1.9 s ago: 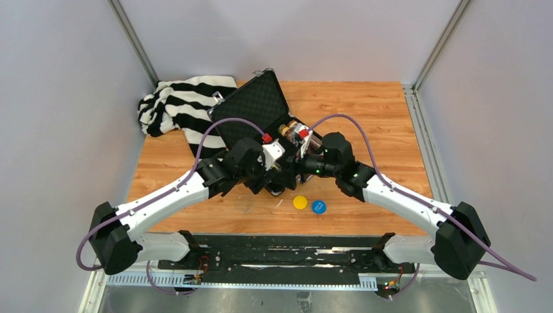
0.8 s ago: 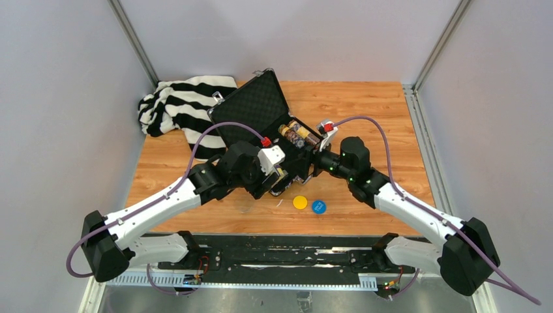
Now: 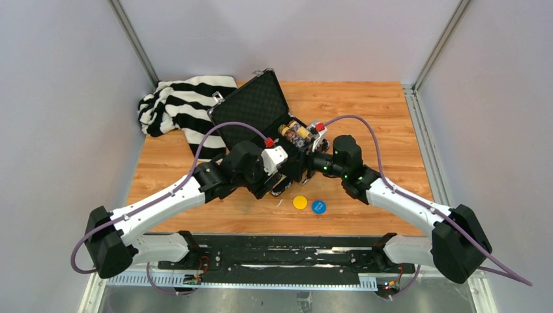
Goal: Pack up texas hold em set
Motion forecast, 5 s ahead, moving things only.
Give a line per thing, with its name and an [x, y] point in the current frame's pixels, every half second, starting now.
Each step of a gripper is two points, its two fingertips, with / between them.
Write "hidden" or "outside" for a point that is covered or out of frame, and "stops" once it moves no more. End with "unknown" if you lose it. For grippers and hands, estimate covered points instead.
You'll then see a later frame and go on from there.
blue card deck: hidden hidden hidden hidden [274, 133] [276, 137] [278, 140] [278, 141] [282, 143] [286, 148] [290, 152]
robot's left gripper: [262, 172]/[272, 187] [263, 171]/[273, 186] [260, 166]/[272, 180] [244, 159]/[267, 172] [221, 155]/[247, 160] [224, 154]/[249, 159] [224, 155]/[249, 160] [224, 156]/[249, 161] [226, 157]/[251, 162] stops
robot's right gripper: [278, 170]/[287, 162] [275, 173]/[280, 169] [276, 165]/[278, 164] [282, 130]/[284, 129] [279, 130]/[281, 129] [281, 133]/[283, 132] [282, 136]/[284, 135] [281, 138]/[283, 137] [288, 142]/[289, 141] [296, 148]/[298, 147] [296, 148]/[298, 147]

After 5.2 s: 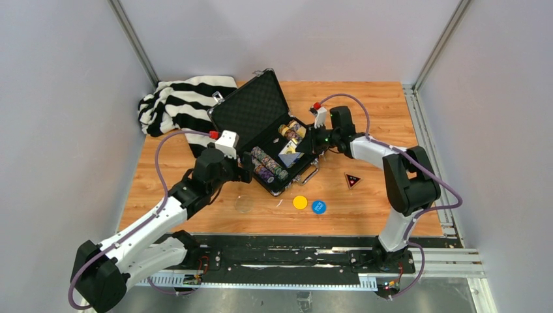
robot's left gripper: [230, 158]/[254, 164] [233, 157]/[256, 164] [232, 158]/[256, 165] [234, 159]/[257, 166] [234, 159]/[257, 166] [233, 159]/[256, 165] [228, 162]/[251, 167] [227, 164]/[251, 170] [227, 164]/[251, 170] [228, 165]/[250, 168] [232, 168]/[239, 167]
robot's right gripper: [297, 149]/[299, 149] [302, 154]/[304, 153] [299, 157]/[308, 154] [310, 145]/[312, 145] [306, 153]/[306, 153] [304, 142]/[305, 142] [280, 142]/[281, 142] [285, 153]/[285, 153] [287, 142]/[287, 141] [296, 157]/[296, 156] [305, 150]/[315, 146]

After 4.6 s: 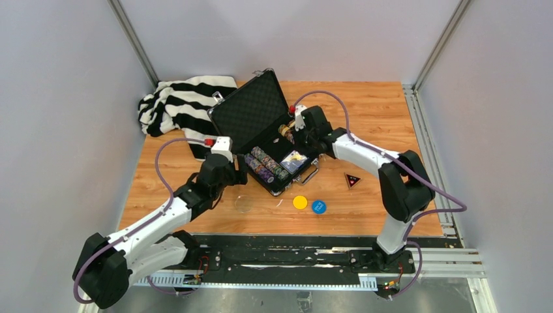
black poker case: [266, 132] [266, 132] [266, 132] [266, 132] [266, 132] [266, 132] [266, 132] [267, 133] [272, 135] [281, 139] [283, 140]
blue card deck: [294, 161] [294, 161] [294, 161] [294, 161] [294, 161] [294, 161] [294, 161] [294, 162] [296, 168] [295, 176] [295, 177]
robot's left gripper: [227, 166]/[247, 167] [228, 168]/[246, 167] [230, 165]/[244, 162] [222, 159]/[230, 155] [218, 158]/[225, 154] [218, 157]/[225, 153] [216, 157]/[223, 152] [213, 149]/[220, 144] [217, 138]/[224, 134] [226, 123]/[233, 119] [215, 123]/[228, 115]
robot's right gripper: [296, 149]/[297, 148] [312, 153]/[323, 149] [341, 157]/[342, 157] [323, 143]/[336, 143] [321, 144]/[332, 144] [323, 144]/[334, 144] [321, 146]/[331, 146] [326, 146]/[328, 146] [330, 158]/[333, 158] [332, 174]/[336, 174] [330, 164]/[346, 162]

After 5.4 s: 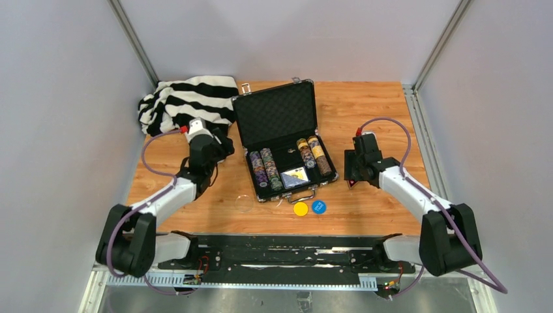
black and red triangular button: [353, 180] [353, 180] [353, 180] [353, 180] hidden hidden hidden hidden [289, 156] stops
robot's left gripper: [217, 145]/[231, 139] [213, 152]/[228, 147] [214, 155]/[228, 150] [213, 155]/[228, 150] [214, 157]/[229, 152] [215, 157]/[229, 152] [215, 157]/[229, 152] [215, 156]/[229, 151] [214, 162]/[233, 155] [204, 171]/[222, 159] [204, 173]/[222, 160]
robot's right gripper: [349, 175]/[367, 175] [349, 181]/[369, 181] [348, 180]/[366, 180] [349, 179]/[364, 179] [350, 175]/[364, 175] [340, 167]/[354, 166] [301, 153]/[314, 149] [285, 152]/[302, 145] [259, 183]/[275, 170] [244, 214]/[256, 197] [236, 208]/[248, 189]

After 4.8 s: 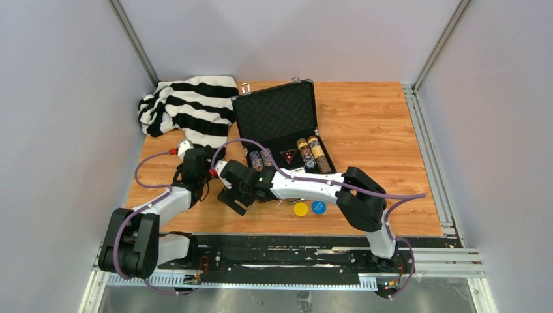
robot's right gripper: [237, 208]/[249, 190] [238, 214]/[249, 196] [237, 216]/[248, 198] [239, 213]/[247, 200] [241, 212]/[249, 199] [242, 193]/[251, 180] [270, 162]/[282, 152] [271, 159]/[287, 148] [305, 183]/[323, 173] [311, 200]/[330, 191] [311, 207]/[329, 199]

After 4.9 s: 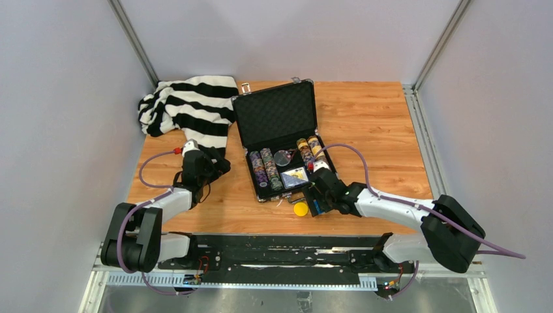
blue round button: [319, 207] [319, 207] hidden hidden hidden hidden hidden hidden [296, 157] stops
robot's right gripper: [311, 207]/[330, 199] [310, 207]/[324, 201] [313, 210]/[328, 203] [313, 209]/[325, 204] [316, 209]/[327, 204] [306, 190]/[316, 184] [287, 160]/[303, 151] [297, 189]/[313, 178] [296, 216]/[312, 204] [293, 215]/[309, 204] [294, 212]/[305, 204]

